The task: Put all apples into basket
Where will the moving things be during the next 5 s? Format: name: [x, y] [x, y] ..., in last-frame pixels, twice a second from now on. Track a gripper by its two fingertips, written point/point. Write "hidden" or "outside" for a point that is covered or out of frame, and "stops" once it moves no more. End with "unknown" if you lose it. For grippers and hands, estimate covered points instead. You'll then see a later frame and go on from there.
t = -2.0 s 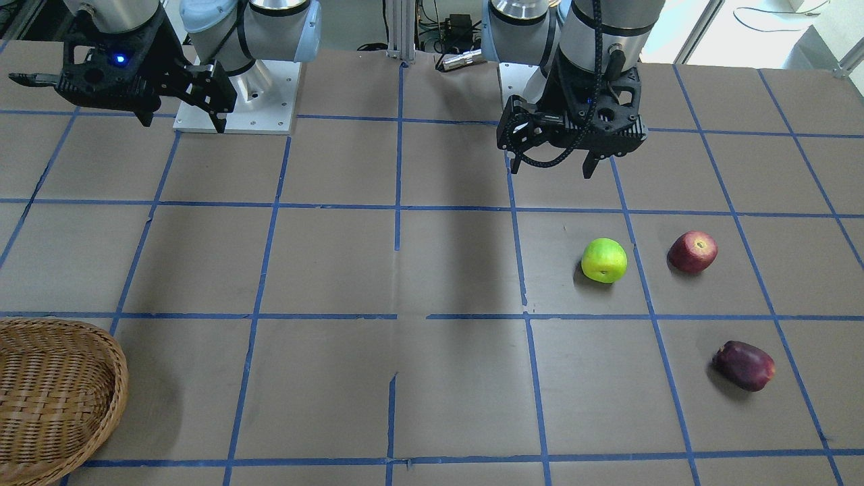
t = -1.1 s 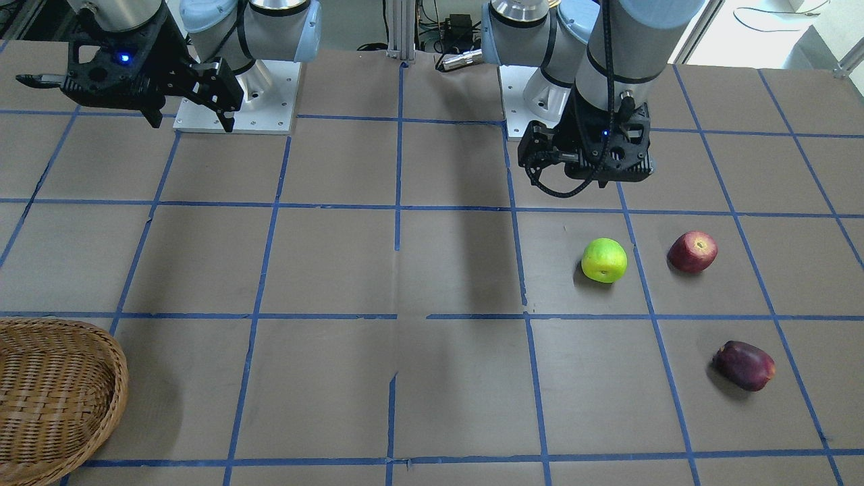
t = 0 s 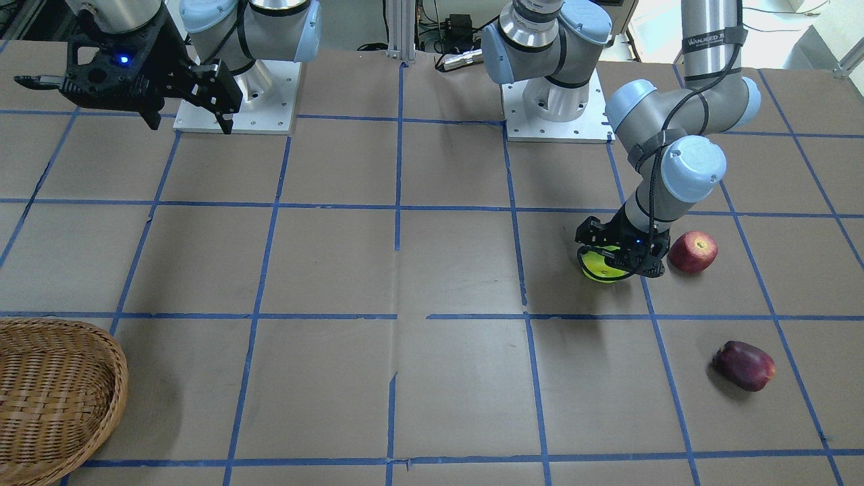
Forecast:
green apple: [603, 261] [574, 277] [544, 293] [479, 304] [399, 312] [397, 309] [397, 309] [397, 309] [397, 309] [385, 317] [373, 325]
robot's left gripper: [627, 262]/[584, 251] [624, 272]/[586, 264] [587, 288]/[546, 289] [469, 292]/[429, 302] [421, 300]/[380, 313] [428, 287]/[380, 300] [538, 266]/[485, 274] [671, 254]/[617, 253] [740, 254]/[690, 248] [722, 254]/[678, 247] [709, 257]/[669, 250]
robot's right gripper: [229, 133]/[163, 129] [229, 135]/[163, 131] [224, 138]/[158, 133] [210, 157]/[144, 151] [203, 220]/[139, 213] [217, 263]/[155, 258] [311, 259]/[253, 266] [402, 266]/[350, 280] [420, 283]/[372, 295] [422, 300]/[376, 312] [411, 318]/[368, 328]

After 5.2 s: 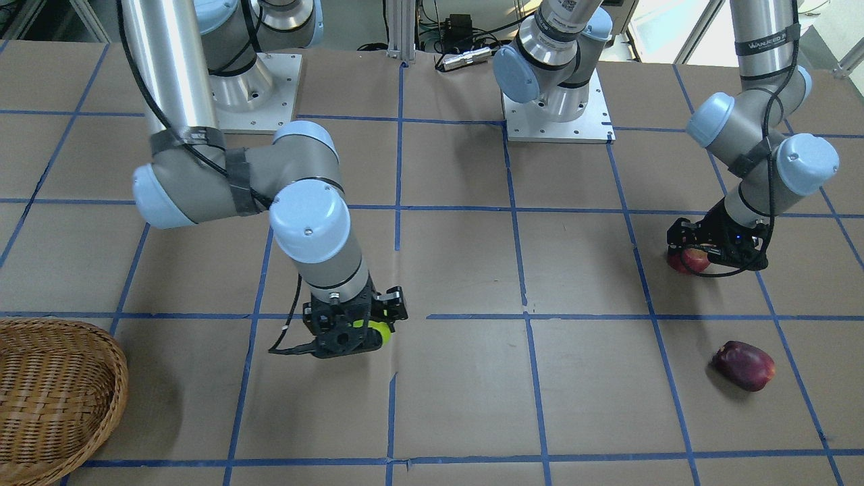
green apple: [369, 328] [125, 341] [0, 346] hidden hidden hidden hidden hidden hidden hidden hidden
round red apple: [690, 254] [660, 275] [547, 292] [453, 303] [410, 307] [397, 308] [397, 308] [397, 308] [397, 308] [396, 309] [357, 327]
robot's left gripper: [706, 259]/[669, 252] [682, 277]/[644, 274] [566, 286]/[528, 294] [443, 296]/[408, 309] [418, 300]/[379, 315] [451, 305]/[402, 324] [608, 332]/[552, 337] [747, 349]/[692, 341] [781, 357]/[729, 352] [776, 362]/[729, 366] [770, 362]/[725, 368]
robot's right gripper: [386, 327]/[340, 335] [162, 344]/[103, 339] [11, 358]/outside outside outside outside [201, 334]/[134, 341] [374, 289]/[319, 290] [413, 288]/[364, 286] [423, 296]/[376, 293] [405, 319]/[366, 316]

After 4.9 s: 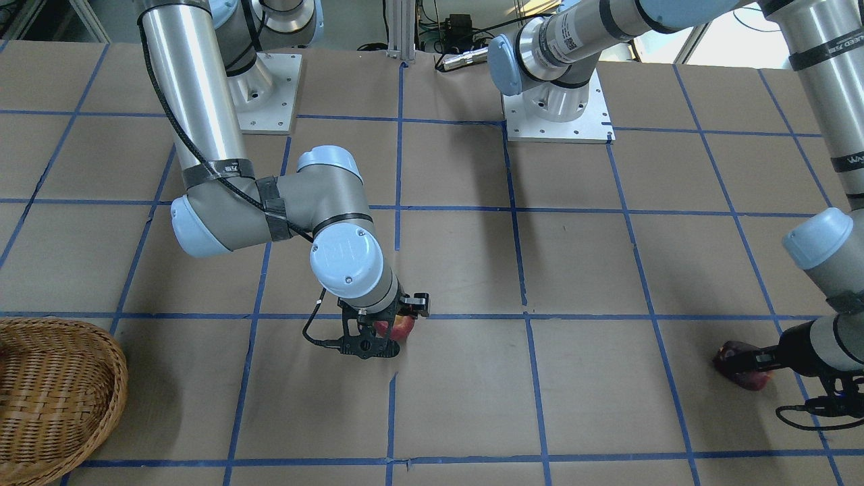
round red apple: [393, 321] [235, 346] [94, 371] [7, 391] [5, 386] [13, 382] stops
dark purple-red apple: [744, 366] [747, 364] [735, 359] [673, 343] [537, 314] [443, 301] [413, 299] [400, 300] stops
robot's left gripper: [772, 362]/[727, 368] [767, 362]/[724, 368] [773, 358]/[731, 364] [697, 340]/[654, 351] [564, 305]/[523, 328] [464, 286]/[426, 311] [430, 286]/[392, 308] [431, 270]/[384, 287] [498, 209]/[442, 214] [573, 146]/[513, 148] [625, 160]/[561, 164]
robot's right gripper: [413, 312]/[373, 310] [311, 342]/[267, 332] [112, 365]/[58, 358] [28, 386]/outside [29, 382]/outside [37, 374]/outside [36, 361]/outside [138, 341]/[76, 346] [238, 332]/[176, 335] [349, 315]/[292, 307] [422, 308]/[373, 299]

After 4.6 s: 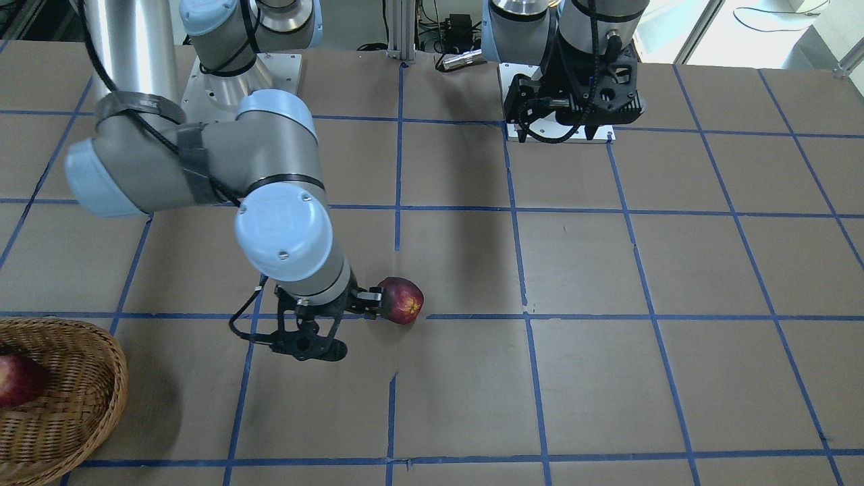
dark purple-red apple: [400, 300] [405, 297] [408, 298] [407, 300] [404, 301] [401, 302] [397, 306] [390, 314] [251, 338] [93, 365] [52, 385]
robot's left gripper: [584, 141]/[523, 144] [631, 166]/[566, 170] [619, 182]/[553, 184] [599, 177]/[534, 177] [595, 173]/[532, 173] [596, 171]/[533, 172] [597, 170]/[533, 171] [597, 169]/[534, 170] [597, 169]/[534, 170] [597, 178]/[533, 178] [595, 177]/[533, 182]
robot's right gripper: [368, 312]/[313, 304] [431, 304]/[382, 296] [452, 287]/[403, 286] [443, 285]/[394, 291] [436, 288]/[389, 296] [430, 292]/[383, 302] [421, 296]/[374, 305] [411, 300]/[366, 309] [354, 325]/[313, 328] [126, 351]/[73, 347] [50, 377]/outside

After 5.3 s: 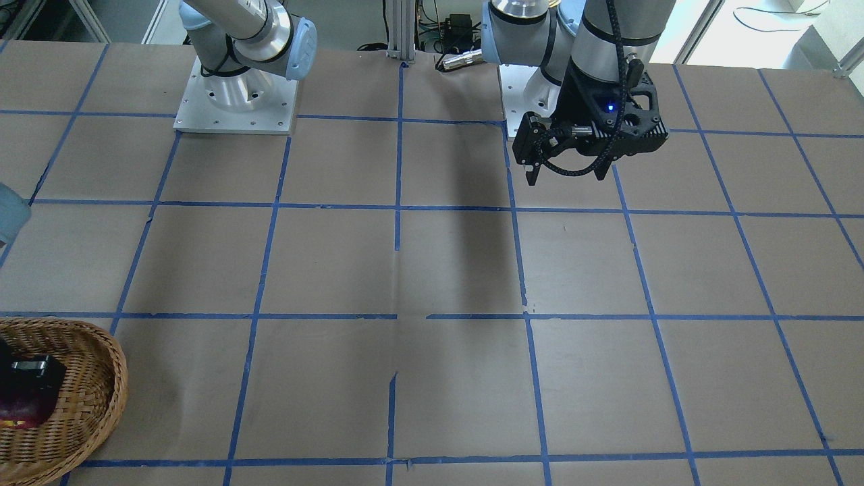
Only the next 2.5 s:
dark purple-red apple: [26, 398] [36, 395] [46, 392] stops
robot's right gripper: [56, 387]/[5, 388] [66, 373]/outside [80, 271]/[13, 263] [152, 189]/[83, 178] [224, 155]/[157, 148] [249, 152]/[185, 149]

